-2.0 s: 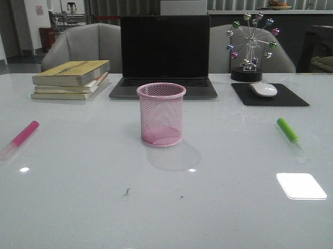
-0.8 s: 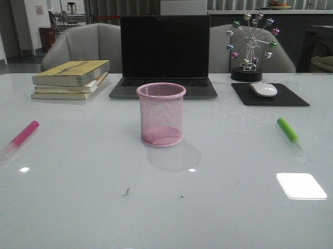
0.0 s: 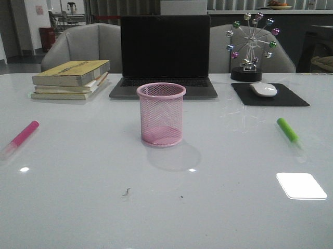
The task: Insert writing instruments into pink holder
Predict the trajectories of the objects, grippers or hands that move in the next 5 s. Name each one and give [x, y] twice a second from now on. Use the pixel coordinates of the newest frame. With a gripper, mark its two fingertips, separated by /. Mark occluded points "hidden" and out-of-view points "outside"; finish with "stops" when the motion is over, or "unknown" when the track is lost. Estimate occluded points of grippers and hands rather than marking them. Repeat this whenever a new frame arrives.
green highlighter pen: [291, 136] [291, 136] [291, 136] [291, 136] [291, 136] [291, 136] [291, 136] [291, 136] [291, 136] [287, 134] [289, 128]
robot's right gripper: outside outside outside outside outside [332, 89]/outside [305, 110]/outside [289, 136]/[318, 135] [284, 144]/[304, 144] [283, 146]/[298, 146] [285, 138]/[300, 138]

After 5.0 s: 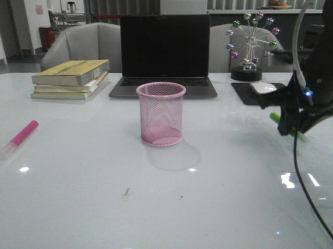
green highlighter pen: [290, 129] [244, 18] [168, 33] [160, 50] [154, 70] [159, 103] stops
robot's left gripper: outside outside outside outside outside outside outside outside outside outside [2, 77]/[21, 77]
robot's right gripper: [285, 139]/[300, 138] [235, 18]/[249, 18] [163, 31]/[177, 32] [149, 57]/[162, 57] [149, 70]/[162, 70] [148, 81]/[165, 80] [169, 45]/[186, 43] outside outside outside outside

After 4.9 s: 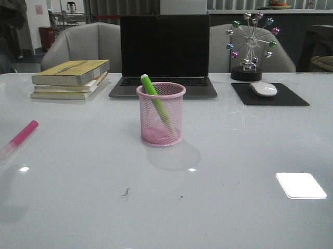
pink highlighter pen: [19, 140] [19, 140] [19, 140] [18, 139] [26, 136] [50, 85] [98, 29] [152, 16] [168, 36] [165, 56] [160, 70]
robot's left gripper: outside/[11, 54] [11, 121]/[29, 121] [11, 137]/[29, 136] [9, 146]/[28, 145] [19, 144]/[29, 143] [52, 106]/[61, 103] [93, 22]/[102, 20] outside [165, 42]/[176, 41] [162, 62]/[172, 62] [158, 73]/[168, 73]

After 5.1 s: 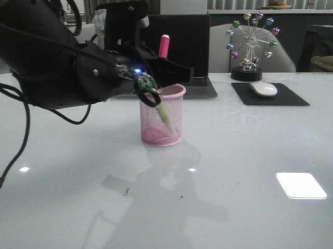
pink highlighter pen: [160, 70] [169, 108] stops
robot's left gripper: [158, 73]/[169, 73] [155, 68]/[175, 68] outside outside outside outside outside stops

